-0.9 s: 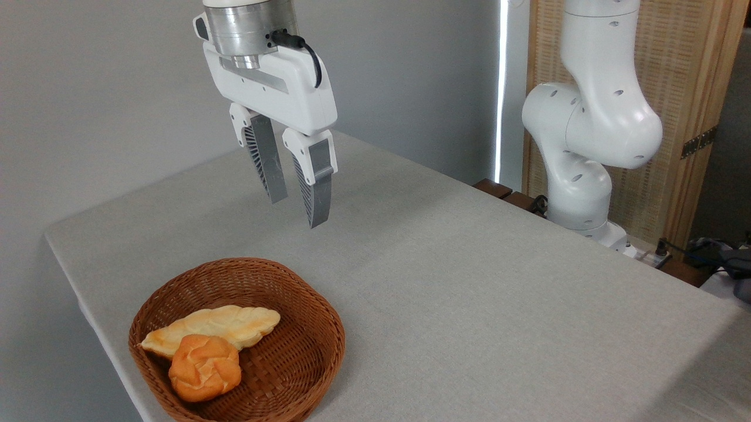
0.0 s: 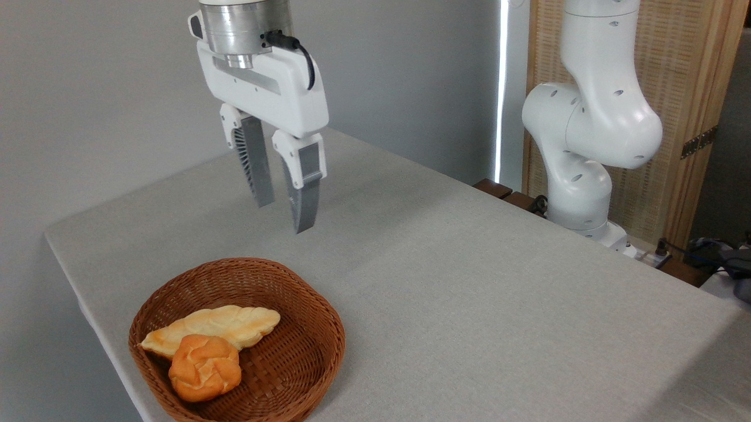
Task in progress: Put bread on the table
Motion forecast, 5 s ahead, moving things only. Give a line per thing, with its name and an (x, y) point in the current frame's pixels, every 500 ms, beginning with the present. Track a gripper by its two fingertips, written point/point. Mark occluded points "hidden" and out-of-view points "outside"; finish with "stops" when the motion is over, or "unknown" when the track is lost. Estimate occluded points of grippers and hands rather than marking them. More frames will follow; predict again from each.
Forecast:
round orange bread roll: (205, 368) (205, 368) (205, 368) (204, 368) (203, 369) (202, 369) (202, 369) (202, 368) (201, 369) (210, 351) (255, 280)
robot gripper: (265, 205)/(304, 231) (221, 243)/(255, 274) (202, 286)/(236, 321) (200, 304)/(235, 339) (199, 321)/(234, 356) (197, 339)/(233, 374) (195, 340)/(229, 376) (194, 342)/(224, 376) (198, 343)/(217, 366) (207, 324)/(224, 346) (249, 257)/(266, 275)

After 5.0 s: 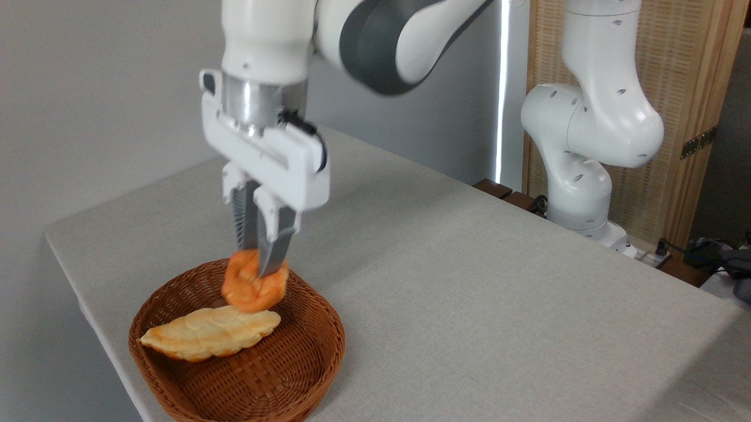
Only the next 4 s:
round orange bread roll: (255, 280) (297, 241) (317, 238) (320, 247) (332, 253) (333, 244) stops
robot gripper: (249, 257)/(266, 275) (292, 220)/(306, 236) (313, 219)/(323, 232) (317, 230)/(326, 243) (312, 225)/(329, 247) (304, 220)/(324, 245) (276, 207)/(318, 230) (284, 204)/(329, 227) (284, 195)/(329, 218)

